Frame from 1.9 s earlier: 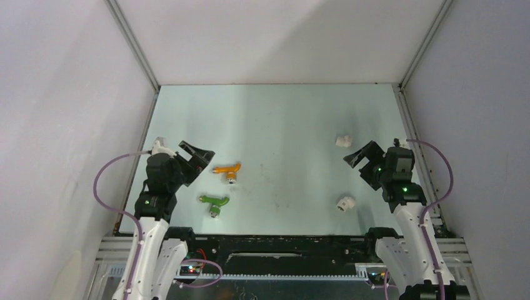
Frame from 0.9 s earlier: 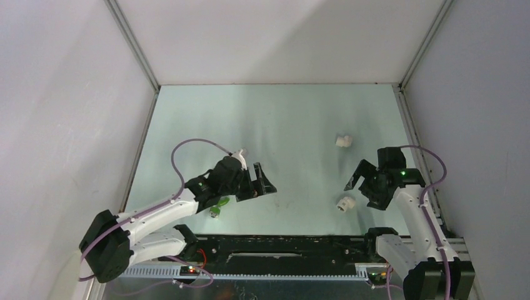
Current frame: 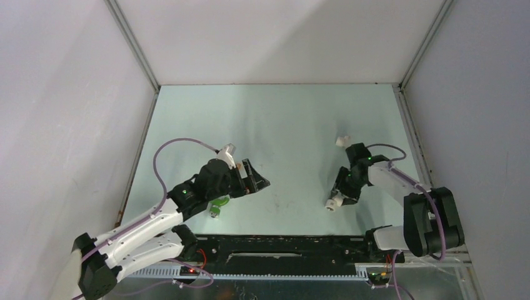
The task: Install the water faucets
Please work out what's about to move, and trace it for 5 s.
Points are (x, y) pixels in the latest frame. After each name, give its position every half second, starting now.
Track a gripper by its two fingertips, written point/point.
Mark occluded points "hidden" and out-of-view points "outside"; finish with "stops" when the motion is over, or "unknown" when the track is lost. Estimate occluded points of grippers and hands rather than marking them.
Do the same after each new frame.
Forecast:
white pipe elbow fitting: (335, 201) (308, 201) (306, 202) (297, 204) (297, 204) (296, 205) (293, 203) (288, 195) (283, 181) (281, 178) hidden
robot's left gripper: (251, 187)/(268, 182) (249, 190)/(267, 185) (249, 194)/(267, 188) (251, 202)/(268, 196) (271, 202)/(284, 196) (285, 198)/(295, 194) (288, 201)/(293, 198) (276, 188)/(290, 183) (267, 181)/(275, 181) (279, 181)/(283, 181) (281, 179)/(283, 179)
robot's right gripper: (330, 198)/(340, 203) (298, 196)/(316, 198) (293, 198)/(310, 201) (287, 189)/(307, 189) (305, 202)/(316, 211) (298, 201)/(304, 208) (295, 199)/(297, 201) (293, 190)/(293, 190) (288, 179)/(288, 179) (285, 175)/(286, 176) (285, 175)/(286, 175)

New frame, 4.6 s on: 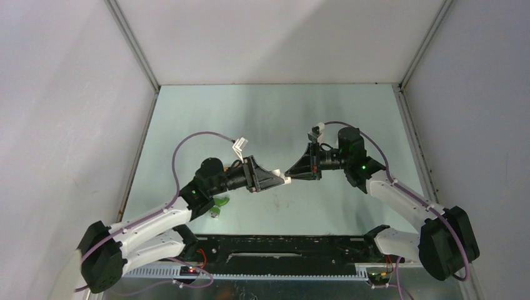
white pipe elbow fitting: (281, 177) hidden hidden (201, 205) (226, 201) (266, 198) (276, 199) (279, 199) (277, 196) (273, 192) (253, 167)
green faucet: (214, 205) (214, 205) (214, 205) (216, 205) (236, 204) (278, 199) (288, 199) (292, 198) (291, 192) (290, 185) (299, 160)
robot's left gripper: (279, 180)/(284, 180) (281, 179)/(283, 179) (224, 176)/(231, 173) (195, 207)/(202, 204) (222, 203)/(230, 202) (265, 200)/(273, 198) (276, 201)/(283, 198) (278, 201)/(286, 198) (279, 201)/(286, 199) (274, 197)/(281, 196) (250, 167)/(255, 170)
robot's right gripper: (285, 175)/(285, 175) (285, 174)/(286, 177) (290, 176)/(301, 187) (294, 185)/(308, 195) (297, 189)/(312, 198) (298, 200)/(313, 210) (292, 191)/(303, 202) (291, 189)/(296, 196) (287, 192)/(290, 195) (286, 190)/(287, 192) (299, 159)/(301, 157)

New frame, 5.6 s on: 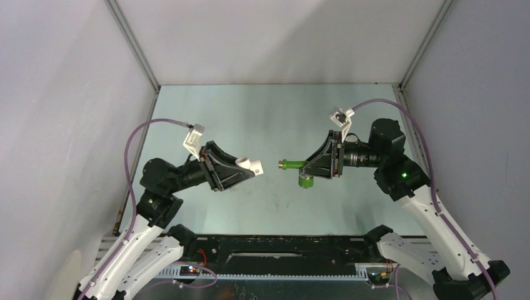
green faucet: (301, 171) (291, 172) (288, 175) (287, 176) (287, 178) (287, 178) (286, 179) (285, 178) (286, 175) (285, 173) (285, 169)
robot's right gripper: (299, 168)/(300, 165) (288, 170)/(288, 167) (286, 172)/(285, 168) (282, 175)/(282, 171) (282, 178)/(282, 174) (283, 178)/(283, 174) (282, 179)/(282, 175) (280, 179)/(280, 175) (282, 175)/(282, 172) (280, 173)/(280, 171) (281, 166)/(282, 166)

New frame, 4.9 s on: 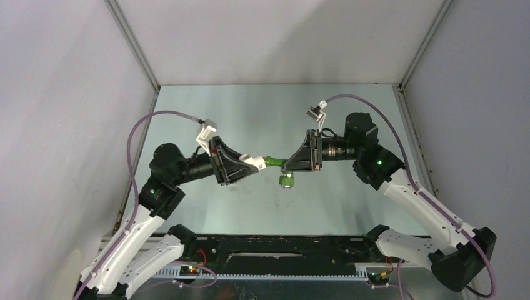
white pipe elbow fitting: (253, 162) (256, 167) (258, 171) (258, 170) (257, 167) (254, 172) (252, 180) (252, 183) (252, 183) (252, 181) (256, 181)
green faucet: (285, 169) (287, 167) (289, 170) (288, 175) (286, 179) (289, 178) (295, 185) (299, 193) (301, 194) (301, 191) (300, 175)
robot's left gripper: (257, 163)/(259, 169) (259, 169)/(261, 173) (260, 173)/(262, 177) (259, 172)/(262, 176) (259, 168)/(262, 172) (252, 171)/(256, 174) (250, 187)/(255, 187) (249, 185)/(254, 186) (249, 186)/(255, 186) (248, 184)/(253, 185) (257, 182)/(260, 187)
robot's right gripper: (280, 167)/(281, 166) (279, 162)/(280, 162) (276, 165)/(278, 165) (277, 170)/(279, 170) (278, 171)/(279, 171) (282, 168)/(283, 167) (292, 183)/(294, 182) (293, 190)/(298, 188) (295, 194)/(299, 193) (296, 193)/(300, 191) (293, 177)/(295, 173)

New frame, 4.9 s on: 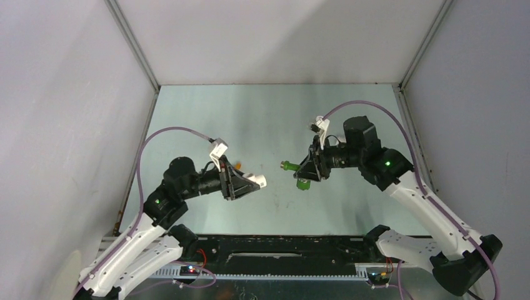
white pipe elbow fitting: (256, 181) (255, 186) (257, 185) (256, 186) (255, 184) (256, 183) (257, 186) (255, 182) (253, 178) (251, 174) (250, 169)
green faucet: (301, 173) (297, 191) (292, 189) (291, 191) (289, 192) (290, 189) (292, 188) (291, 185) (290, 181) (288, 177) (287, 172)
robot's left gripper: (256, 181)/(259, 186) (259, 185)/(259, 192) (261, 185)/(261, 192) (260, 185)/(259, 192) (261, 184)/(260, 192) (261, 183)/(261, 191) (261, 186)/(261, 193) (260, 182)/(260, 190) (260, 180)/(260, 188) (258, 174)/(258, 184) (255, 163)/(258, 175)
robot's right gripper: (294, 174)/(296, 170) (290, 193)/(290, 188) (284, 191)/(284, 187) (283, 193)/(283, 189) (282, 194)/(282, 190) (283, 190)/(282, 187) (282, 186)/(282, 184) (281, 183)/(281, 180) (280, 180)/(281, 178) (278, 175)/(279, 173) (277, 170)/(277, 169)

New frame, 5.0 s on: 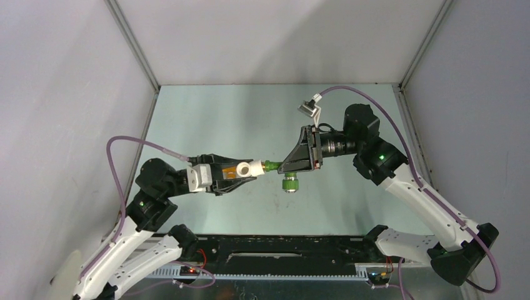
white pipe elbow fitting: (250, 169) (250, 170) (251, 172) (252, 173) (253, 173) (256, 174) (263, 174) (261, 167) (259, 166) (257, 160) (253, 150)
green faucet: (287, 172) (287, 171) (289, 172) (290, 172) (292, 173) (294, 175) (294, 177) (296, 169) (296, 168) stops
robot's left gripper: (256, 164)/(258, 175) (256, 165)/(258, 176) (257, 165)/(259, 177) (257, 167)/(259, 179) (259, 167)/(260, 179) (262, 168)/(262, 180) (266, 169)/(266, 182) (264, 164)/(266, 175) (260, 161)/(263, 169) (258, 163)/(261, 167) (257, 153)/(256, 152)
robot's right gripper: (277, 170)/(277, 169) (278, 165)/(279, 165) (280, 166)/(279, 165) (281, 167)/(280, 166) (281, 168)/(281, 167) (282, 171)/(282, 170) (283, 175)/(283, 172) (285, 163)/(286, 161) (286, 161)/(286, 159) (288, 161)/(288, 159) (288, 156)/(289, 153)

